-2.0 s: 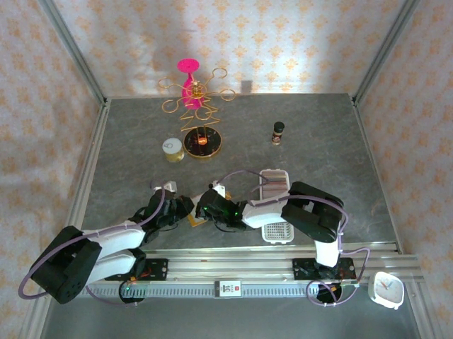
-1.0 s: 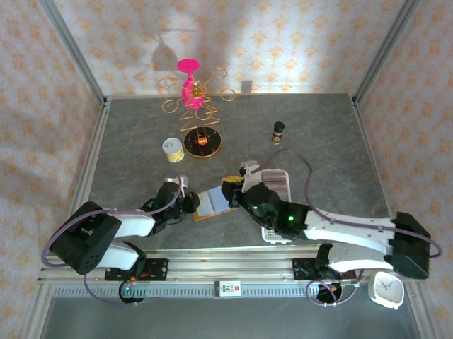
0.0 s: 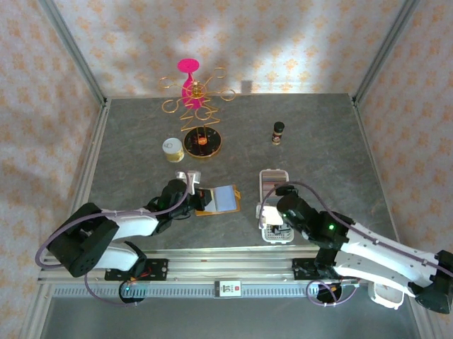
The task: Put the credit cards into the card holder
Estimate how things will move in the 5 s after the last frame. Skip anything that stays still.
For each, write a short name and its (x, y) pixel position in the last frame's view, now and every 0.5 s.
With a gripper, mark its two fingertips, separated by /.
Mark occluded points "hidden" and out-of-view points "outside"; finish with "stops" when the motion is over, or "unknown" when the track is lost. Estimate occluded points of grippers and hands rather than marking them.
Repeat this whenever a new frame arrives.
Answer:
robot's left gripper: (212, 192)/(212, 192) (204, 198)/(204, 198) stops
robot's right gripper: (273, 216)/(275, 190) (276, 216)/(275, 191) (274, 215)/(271, 194) (275, 213)/(272, 201) (275, 211)/(273, 206) (274, 209)/(274, 206) (275, 208)/(275, 207) (276, 208)/(276, 208) (277, 209)/(277, 209) (266, 199)/(266, 199) (243, 176)/(243, 176)

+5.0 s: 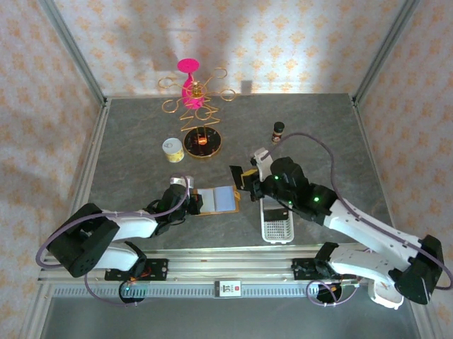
black credit card: (237, 177) (230, 184) (223, 190) (219, 195) (219, 196) (217, 198) (217, 200) (216, 202) (214, 202) stops
robot's right gripper: (243, 176)/(243, 176) (232, 185)/(232, 185) (225, 192)/(225, 192) (223, 192)/(223, 192) (223, 193)/(224, 193) (221, 194)/(221, 194) (221, 196)/(221, 196) (221, 200)/(221, 200) (222, 200)/(222, 200) (220, 201)/(220, 201) (217, 200)/(217, 200)

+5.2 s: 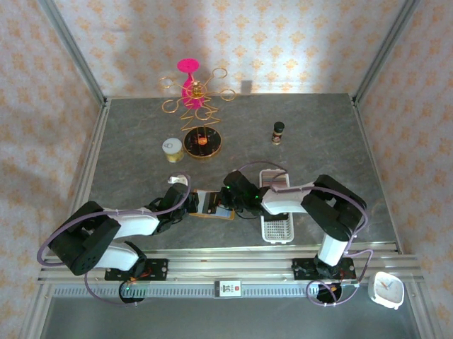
robot's left gripper: (193, 196)/(196, 196) (194, 196)/(196, 196) (195, 196)/(197, 196) (195, 196)/(197, 196) (199, 197)/(202, 197) (198, 196)/(204, 196) (193, 195)/(201, 195) (202, 197)/(203, 197) (206, 197)/(206, 197) stops
robot's right gripper: (217, 201)/(217, 201) (214, 198)/(214, 198) (213, 196)/(216, 196) (221, 196)/(221, 196) (219, 197)/(219, 197) (219, 197)/(220, 197) (219, 197)/(219, 197) (217, 198)/(217, 198) (218, 195)/(218, 195) (226, 195)/(230, 196) (227, 198)/(232, 199)

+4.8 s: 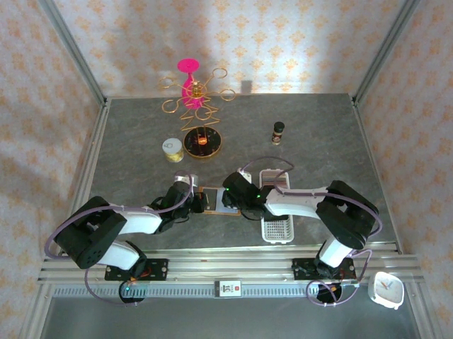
robot's left gripper: (206, 197)/(206, 197) (206, 197)/(206, 197) (206, 197)/(206, 197) (206, 197)/(206, 197) (207, 197)/(207, 197) (208, 198)/(208, 198) (207, 199)/(208, 199) (194, 191)/(198, 190) (196, 192)/(200, 191) (198, 194)/(202, 194) (199, 194)/(203, 194)
robot's right gripper: (226, 197)/(231, 198) (228, 201)/(233, 202) (226, 201)/(232, 202) (225, 199)/(230, 200) (227, 199)/(227, 199) (221, 197)/(222, 197) (212, 192)/(215, 194) (213, 197)/(215, 198) (220, 183)/(223, 183) (241, 195)/(248, 182) (275, 218)/(275, 201)

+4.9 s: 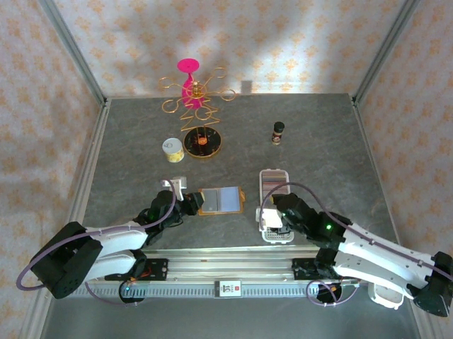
robot's right gripper: (271, 217)/(272, 200) (277, 216)/(276, 200) (274, 213)/(274, 205) (277, 216)/(275, 202) (277, 215)/(276, 205) (277, 212)/(277, 205) (278, 211)/(278, 206) (279, 210)/(278, 207) (279, 208)/(279, 207) (280, 208)/(280, 208) (275, 208)/(275, 208)

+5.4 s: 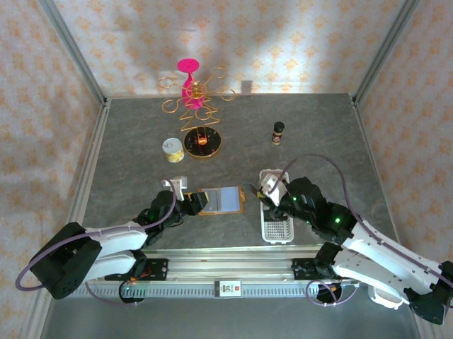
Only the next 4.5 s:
black credit card: (258, 194) (242, 190) (229, 193) (224, 194) (224, 194) (223, 196) (222, 198) stops
robot's right gripper: (260, 192)/(260, 192) (243, 185)/(243, 185) (234, 193)/(234, 193) (228, 193)/(228, 193) (227, 194)/(227, 194) (226, 197)/(226, 197) stops

